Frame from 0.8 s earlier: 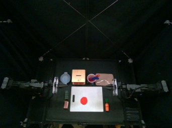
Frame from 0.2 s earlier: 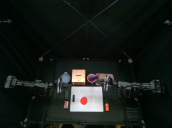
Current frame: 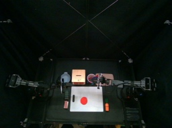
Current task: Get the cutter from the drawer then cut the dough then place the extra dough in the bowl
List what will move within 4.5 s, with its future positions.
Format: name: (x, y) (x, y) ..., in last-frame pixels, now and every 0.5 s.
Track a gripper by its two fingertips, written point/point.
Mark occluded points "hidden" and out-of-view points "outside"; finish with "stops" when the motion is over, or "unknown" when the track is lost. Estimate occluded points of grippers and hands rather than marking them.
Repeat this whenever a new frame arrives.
wooden drawer with red front: (79, 79) (79, 79) (79, 79) (79, 79) (79, 79) (79, 79) (79, 79) (79, 80) (79, 82) (79, 84)
left gripper: (74, 85)/(74, 85) (78, 86)/(78, 86) (79, 85)/(81, 87) (78, 84)/(80, 85) (77, 83)/(80, 85) (78, 84)/(80, 84) (78, 84)/(79, 85) (79, 86)/(80, 86) (79, 88)/(81, 88) (80, 90)/(81, 90)
right gripper: (90, 80)/(90, 80) (76, 76)/(76, 76) (76, 77)/(76, 77) (75, 77)/(75, 77) stops

